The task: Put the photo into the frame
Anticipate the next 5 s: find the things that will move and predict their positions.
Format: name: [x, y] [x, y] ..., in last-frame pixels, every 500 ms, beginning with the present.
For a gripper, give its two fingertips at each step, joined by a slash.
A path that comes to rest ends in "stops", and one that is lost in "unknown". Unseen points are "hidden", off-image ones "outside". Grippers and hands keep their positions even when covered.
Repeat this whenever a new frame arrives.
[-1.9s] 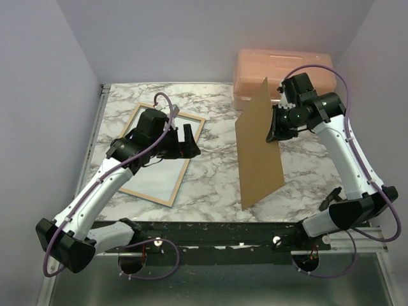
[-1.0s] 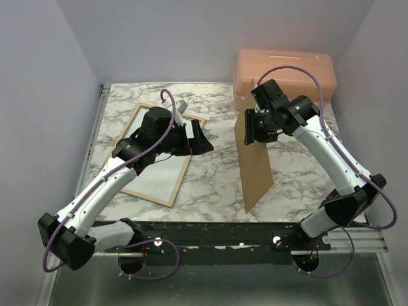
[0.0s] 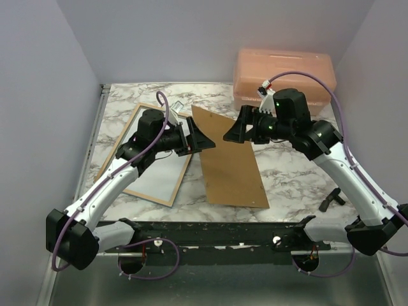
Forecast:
brown backing board: [229, 159] [230, 164] [231, 168] [227, 168] [223, 164] [222, 163] [209, 151] [214, 152] [213, 150] [213, 149] [225, 146]
robot's left gripper: [202, 148]/[215, 144] [193, 160]/[209, 155] [187, 181]/[203, 175] [194, 175]/[206, 169] [193, 167]/[202, 163] [197, 161]/[197, 161] [181, 151]/[181, 151] [182, 151]/[182, 151] [177, 145]/[177, 145] [174, 143]/[174, 143] [174, 149]/[178, 145]
robot's right gripper: [224, 137]/[241, 137] [244, 156]/[262, 161] [257, 165]/[273, 174] [250, 161]/[263, 169] [247, 162]/[260, 170] [246, 168]/[258, 177] [248, 155]/[260, 162] [244, 146]/[250, 152] [248, 145]/[248, 149] [249, 148]/[248, 150] [248, 143]/[248, 143]

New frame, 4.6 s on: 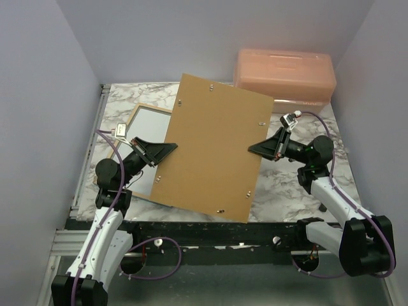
wooden picture frame: [152, 152] [152, 152] [152, 152] [152, 152] [161, 154] [188, 156] [214, 161] [214, 161] [214, 161] [215, 161] [217, 163]
brown backing board: [214, 149] [228, 145] [242, 142] [257, 138] [267, 131] [291, 118] [298, 119] [280, 123] [239, 140] [232, 148] [228, 150]
robot's left gripper: [175, 142]/[175, 142] [173, 151]/[179, 146] [169, 170]/[184, 166] [174, 184]/[184, 183] [192, 183]/[194, 183] [222, 183]/[224, 183] [246, 187]/[258, 186] [211, 172]/[224, 166] [164, 171]/[179, 165] [170, 185]/[178, 182] [171, 188]/[180, 185]
robot's right gripper: [249, 148]/[249, 149] [249, 140]/[249, 140] [266, 132]/[266, 132] [274, 132]/[275, 133] [283, 126]/[284, 126] [303, 117]/[303, 118] [309, 118]/[310, 118] [293, 121]/[293, 121] [263, 132]/[263, 132] [256, 138]/[256, 138] [251, 139]/[252, 139]

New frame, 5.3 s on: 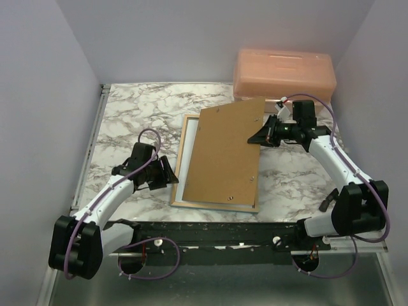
wooden picture frame: [217, 163] [218, 163] [219, 167] [219, 173] stops
brown backing board: [225, 153] [226, 153] [227, 154] [227, 156] [226, 162] [222, 166] [219, 168] [218, 170] stops
robot's left gripper: [167, 184]/[178, 181] [174, 187]/[178, 186] [181, 194]/[182, 194] [173, 200]/[182, 199] [170, 191]/[177, 189] [174, 186]/[176, 186] [176, 185]/[177, 184] stops
robot's right gripper: [249, 141]/[249, 141] [249, 140]/[249, 140] [252, 139]/[252, 139] [251, 140]/[252, 140] [247, 145]/[247, 145] [245, 151]/[245, 152] [241, 153]/[241, 153] [240, 156]/[242, 158] [234, 165]/[245, 170] [233, 165]/[249, 170] [234, 166]/[252, 170]

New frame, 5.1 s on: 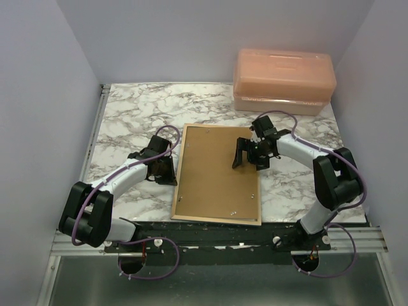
wooden picture frame: [218, 173] [218, 173] [218, 173] [218, 173] [217, 174] [215, 174] [213, 175] [215, 175] [215, 175] [221, 174] [228, 173]
brown backing board: [218, 173] [218, 173] [218, 173] [218, 173] [217, 174] [215, 174] [213, 175] [215, 175] [215, 175] [221, 174] [228, 173]
robot's left gripper: [174, 183]/[176, 182] [173, 182]/[174, 182] [171, 182]/[173, 182] [171, 182]/[173, 182] [171, 182]/[173, 182] [171, 182]/[173, 182] [171, 182]/[172, 182] [170, 181]/[175, 181] [167, 182]/[181, 179] [180, 188]/[193, 187] [184, 190]/[200, 190]
robot's right gripper: [233, 166]/[252, 170] [235, 167]/[255, 168] [238, 165]/[258, 165] [236, 167]/[257, 167] [235, 168]/[255, 168] [232, 170]/[252, 170] [230, 171]/[250, 171] [230, 173]/[251, 174] [241, 167]/[260, 171] [243, 176]/[262, 180] [249, 172]/[268, 177]

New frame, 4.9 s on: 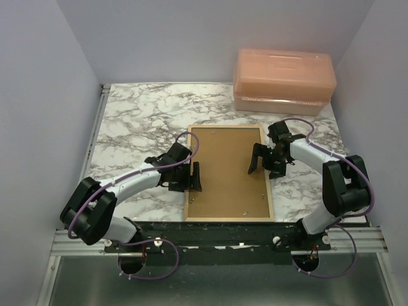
wooden picture frame: [228, 173] [228, 173] [228, 173] [225, 173] [215, 172] [210, 172] [210, 172] [210, 172] [210, 172] [210, 172] [212, 175]
brown backing board: [228, 173] [228, 173] [228, 173] [225, 173] [215, 172] [210, 172] [210, 172] [210, 172] [210, 172] [210, 172] [212, 175]
robot's left gripper: [185, 190]/[201, 189] [180, 198]/[194, 198] [186, 199]/[191, 199] [185, 198]/[192, 199] [175, 195]/[191, 193] [166, 194]/[183, 192] [167, 196]/[185, 194] [166, 199]/[184, 196] [166, 199]/[183, 197] [161, 185]/[178, 180] [169, 182]/[180, 179]
robot's right gripper: [249, 172]/[268, 177] [249, 172]/[268, 177] [249, 172]/[268, 178] [249, 172]/[268, 178] [239, 173]/[257, 178] [236, 182]/[256, 184] [237, 194]/[258, 196] [244, 198]/[258, 199] [252, 197]/[253, 197] [236, 181]/[255, 183] [233, 165]/[250, 170]

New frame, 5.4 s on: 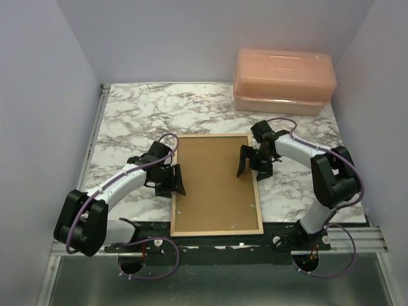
robot's left gripper: [173, 196]/[185, 193] [170, 182]/[185, 178] [170, 183]/[184, 180] [170, 186]/[182, 183] [169, 186]/[183, 182] [170, 160]/[185, 155] [171, 153]/[184, 150] [175, 157]/[179, 157] [174, 157]/[179, 157] [177, 155]/[186, 154] [176, 155]/[188, 154]
robot's right gripper: [238, 175]/[256, 180] [235, 155]/[254, 158] [241, 153]/[253, 155] [246, 156]/[254, 157] [250, 156]/[254, 156] [247, 154]/[255, 155] [247, 158]/[255, 159] [248, 159]/[256, 160] [248, 160]/[255, 161] stops

